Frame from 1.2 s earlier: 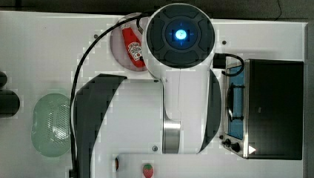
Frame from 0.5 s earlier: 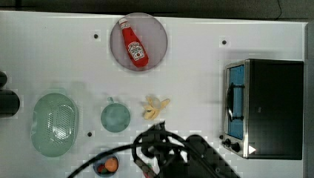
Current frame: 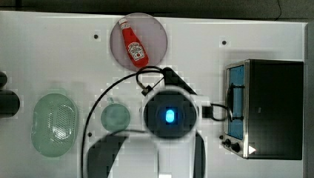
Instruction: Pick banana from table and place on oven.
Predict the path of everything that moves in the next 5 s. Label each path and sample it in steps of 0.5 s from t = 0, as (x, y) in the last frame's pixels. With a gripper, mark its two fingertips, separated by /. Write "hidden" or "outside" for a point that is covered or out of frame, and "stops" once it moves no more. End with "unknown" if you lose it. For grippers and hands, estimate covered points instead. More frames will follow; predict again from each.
peeled toy banana: hidden hidden hidden hidden hidden hidden hidden (192, 104) (228, 113) (281, 123) (292, 114)
gripper: (175, 120)/(154, 98) (169, 118)/(153, 101) (166, 110)/(151, 95) (157, 117)/(143, 104) (155, 115)/(149, 109) (157, 112)/(150, 106) (162, 110)/(153, 101) (181, 121)/(170, 109) (240, 123)/(232, 112) (292, 136)/(285, 129) (310, 126)/(298, 118)

